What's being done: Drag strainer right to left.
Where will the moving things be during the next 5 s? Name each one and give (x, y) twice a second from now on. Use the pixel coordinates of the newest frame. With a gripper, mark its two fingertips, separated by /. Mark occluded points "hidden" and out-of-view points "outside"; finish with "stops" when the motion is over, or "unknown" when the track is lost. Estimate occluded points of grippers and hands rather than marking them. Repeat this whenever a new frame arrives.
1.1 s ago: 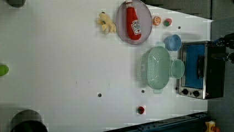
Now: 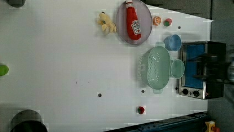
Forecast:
green oval strainer: (155, 68) (155, 68) (155, 68) (152, 68) (147, 68) (143, 69) (136, 71) (128, 74) (119, 74) (110, 71) (101, 70)
black two-finger gripper: (190, 60)/(193, 77) (150, 69)/(154, 84) (148, 61)/(148, 77) (145, 62)/(145, 77) (141, 62)/(142, 77) (136, 63)/(138, 78) (129, 65)/(130, 80) (120, 67)/(122, 83) (110, 66)/(112, 82) (101, 61)/(102, 78) (89, 61)/(90, 78)

